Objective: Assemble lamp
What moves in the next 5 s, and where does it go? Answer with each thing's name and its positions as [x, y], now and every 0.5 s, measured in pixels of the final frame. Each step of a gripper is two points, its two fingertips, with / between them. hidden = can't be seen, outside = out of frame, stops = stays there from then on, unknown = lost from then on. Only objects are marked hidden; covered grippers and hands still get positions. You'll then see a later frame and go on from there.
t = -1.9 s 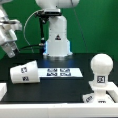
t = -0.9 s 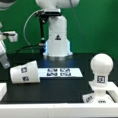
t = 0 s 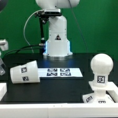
white lamp shade: [25, 73] [25, 73] [25, 73] [25, 73] [26, 73] [27, 72] [30, 72] [33, 72] [34, 72] [34, 73] [37, 71]
gripper: [4, 69]/[3, 73] [6, 68]/[6, 74] [6, 73]/[6, 81] [9, 76]/[8, 84] [10, 76]/[10, 83] [12, 73]/[12, 82] [15, 74]/[16, 82] [20, 76]/[22, 85] [24, 77]/[26, 86] [24, 79]/[25, 84] [24, 81]/[24, 82]

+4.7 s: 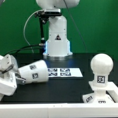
white lamp shade: [34, 73] [39, 69] [44, 66] [50, 59] [59, 59] [60, 44] [66, 37] [85, 40] [97, 46] [101, 52] [103, 55]
gripper: [24, 81]/[25, 82] [26, 77]/[27, 78] [36, 63]/[36, 64] [39, 60]/[40, 60] [52, 51]/[53, 51] [58, 35]/[59, 35] [67, 23]/[69, 23] [91, 25]/[93, 25] [102, 34]/[104, 34] [108, 41]/[110, 41] [111, 44]/[113, 44]

